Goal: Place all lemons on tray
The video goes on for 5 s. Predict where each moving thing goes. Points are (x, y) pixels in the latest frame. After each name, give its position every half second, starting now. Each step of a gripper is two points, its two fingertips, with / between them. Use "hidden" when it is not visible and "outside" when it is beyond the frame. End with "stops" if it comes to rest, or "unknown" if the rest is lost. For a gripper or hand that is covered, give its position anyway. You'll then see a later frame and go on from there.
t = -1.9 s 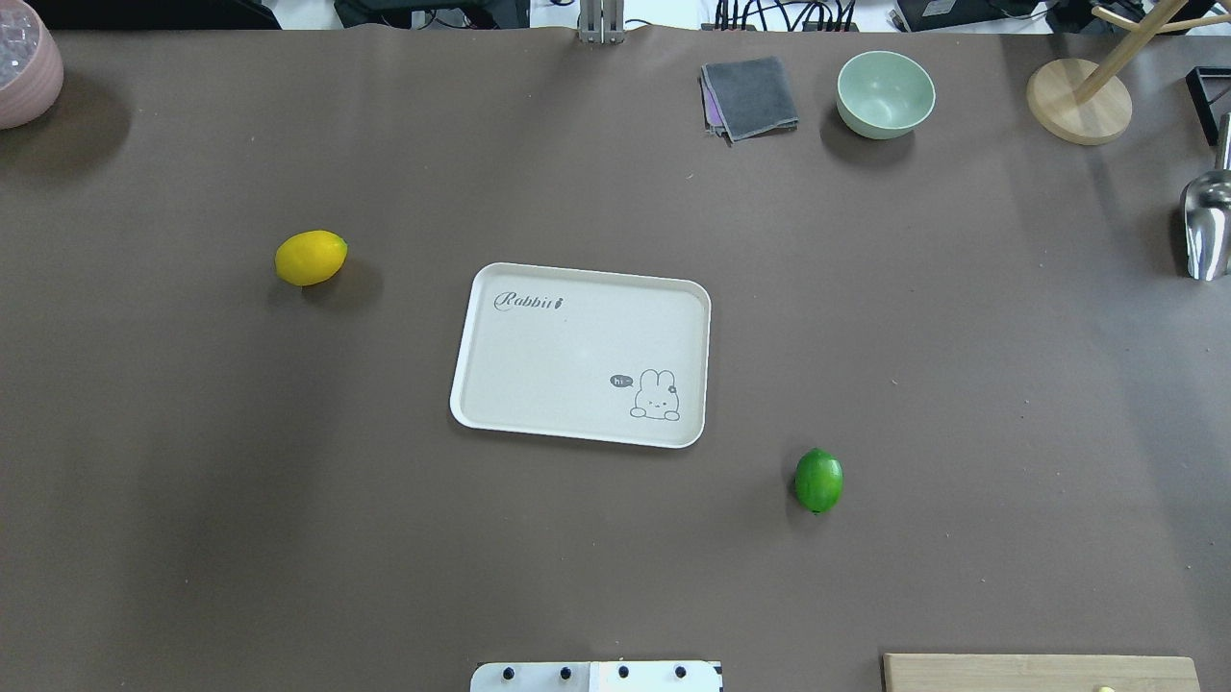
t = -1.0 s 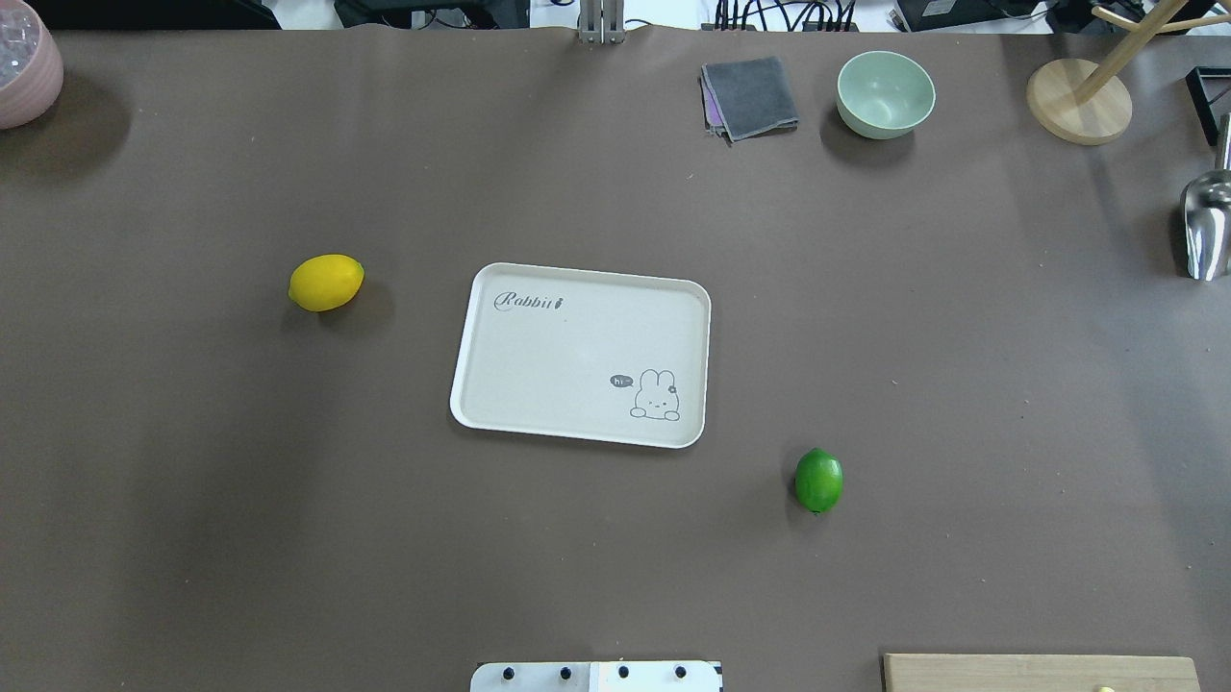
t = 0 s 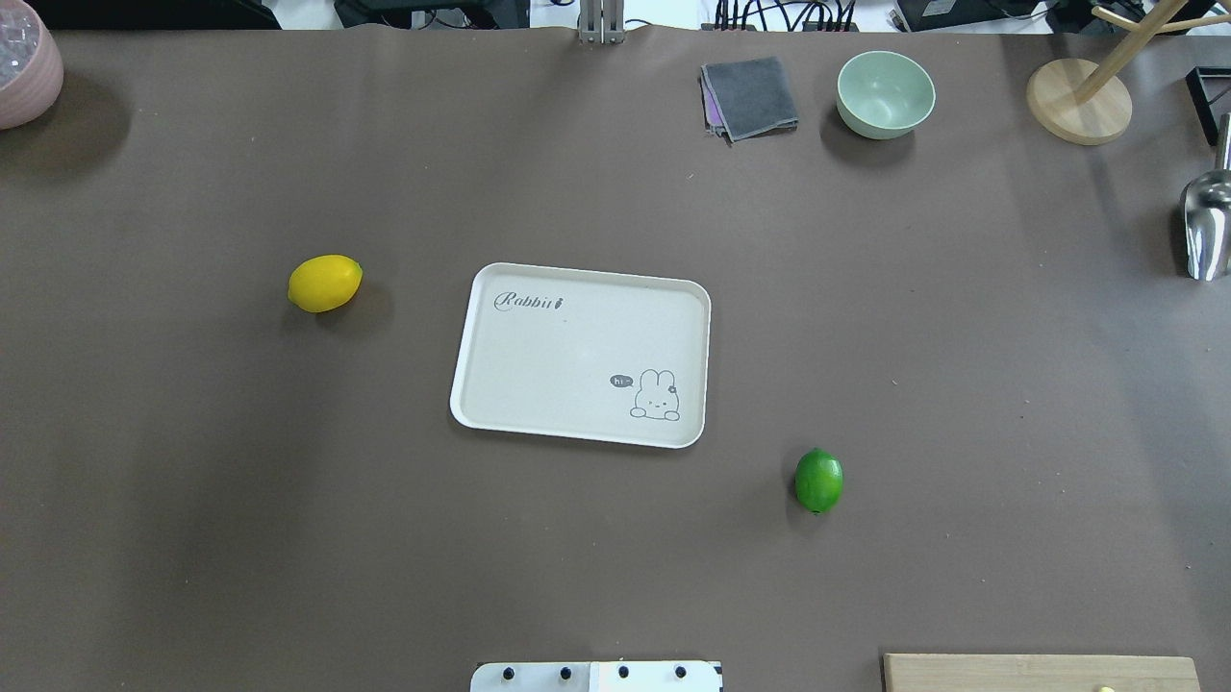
robot's left gripper: outside outside outside outside outside outside (14, 161)/(72, 194) (149, 177)/(198, 208) (214, 183)/(261, 213) (222, 189)/(269, 218) (265, 232)/(307, 265)
robot's right gripper: outside outside outside outside outside (1224, 275)/outside (1133, 282)/(1185, 264) (999, 297)/(1057, 288) (859, 374)/(923, 376) (784, 454)/(855, 455) (779, 471)/(849, 471)

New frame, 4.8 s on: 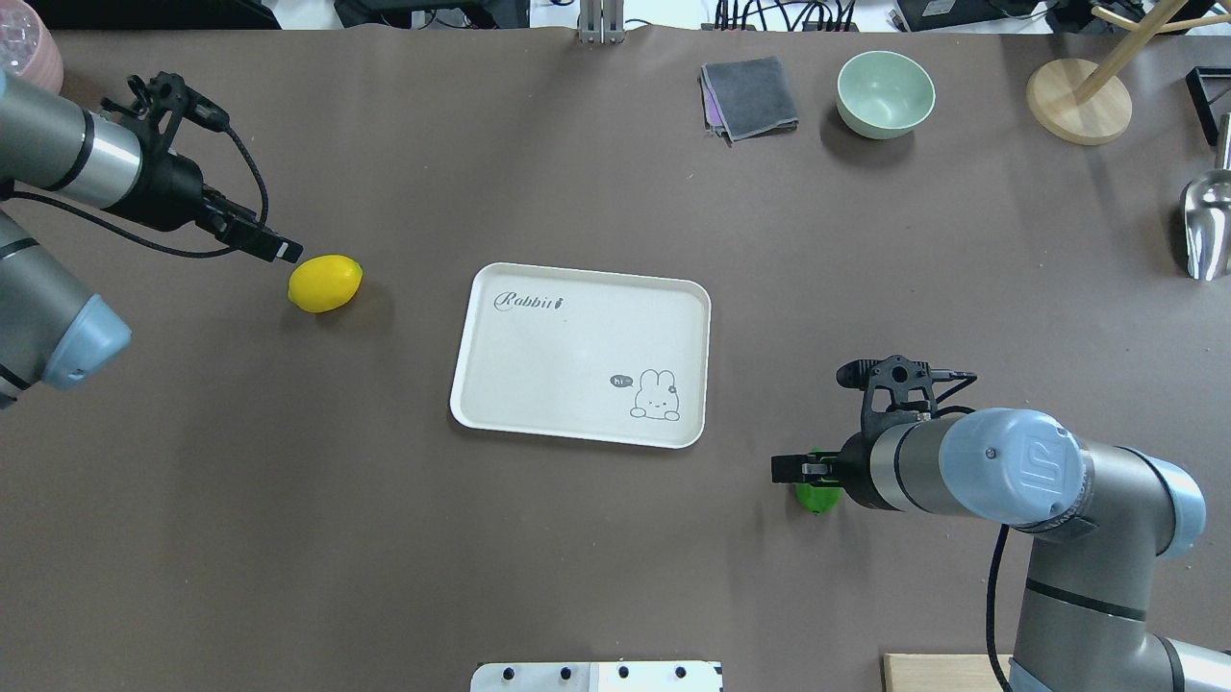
yellow lemon: (325, 283) (325, 283) (327, 283) (328, 283) (326, 281) (328, 285) (328, 286) (327, 286) (329, 286) (339, 283) (371, 274)
green lime: (819, 481) (821, 481) (815, 460) (808, 438) (797, 427) (769, 419) (755, 417) (751, 418) (734, 414) (690, 401) (660, 391)
robot's left gripper: (254, 221)/(297, 253) (276, 236)/(318, 270) (284, 236)/(324, 270) (311, 252)/(349, 290) (314, 257)/(350, 299) (307, 244)/(345, 285) (304, 235)/(342, 276) (311, 238)/(349, 279) (325, 265)/(361, 306) (332, 271)/(366, 311) (363, 256)/(395, 279)
robot's right gripper: (778, 469)/(848, 469) (788, 472)/(841, 473) (785, 448)/(825, 449) (783, 424)/(824, 427) (769, 416)/(810, 420) (739, 408)/(780, 411) (723, 405)/(765, 409) (720, 406)/(762, 410) (698, 402)/(739, 405) (653, 387)/(694, 390) (634, 382)/(675, 386)

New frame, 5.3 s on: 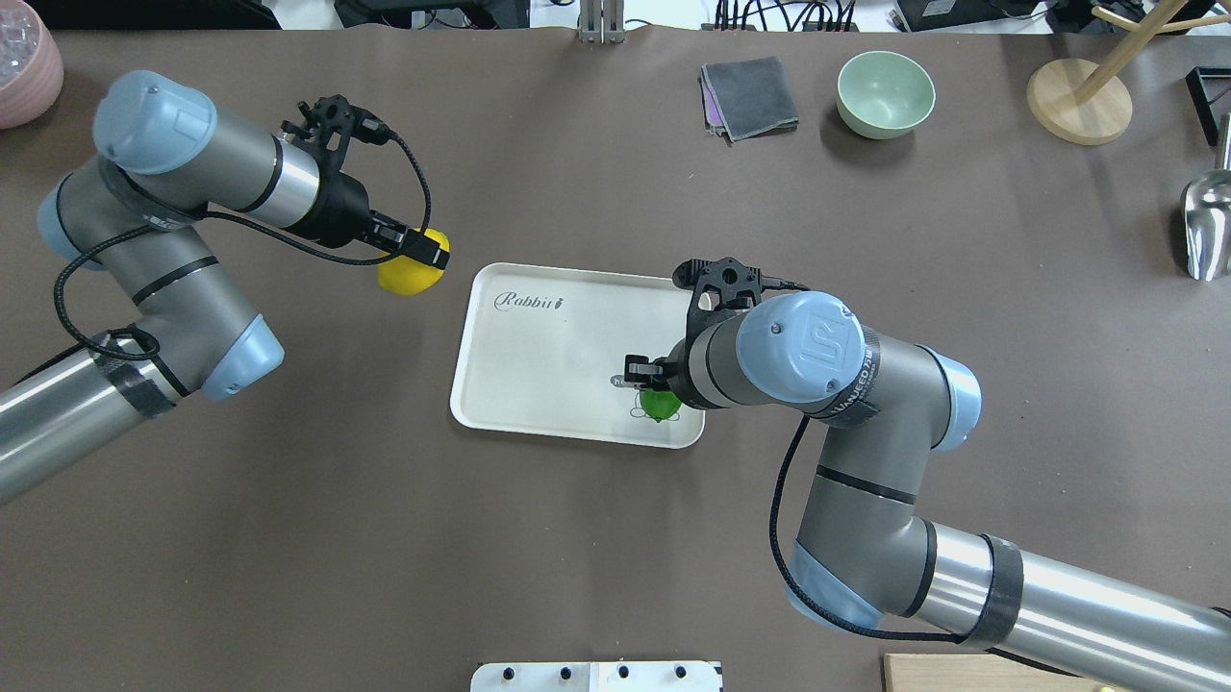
yellow lemon: (413, 263) (493, 310) (527, 352) (531, 366) stops
green lime: (660, 390) (663, 371) (637, 346) (615, 332) (596, 332) (623, 340) stops
robot's left gripper: (402, 247)/(438, 263) (484, 289)/(525, 300) (520, 337)/(562, 350) (518, 349)/(561, 363) (499, 312)/(557, 329) (425, 210)/(485, 223) (306, 132)/(368, 142) (220, 131)/(284, 143) (110, 129)/(176, 138) outside outside
robot's right gripper: (635, 381)/(675, 384) (637, 360)/(676, 364) (613, 334)/(652, 339) (603, 296)/(669, 307) (653, 251)/(724, 261) (766, 254)/(835, 252) (897, 250)/(968, 251) (1034, 261)/(1107, 249) (1205, 301)/outside outside outside

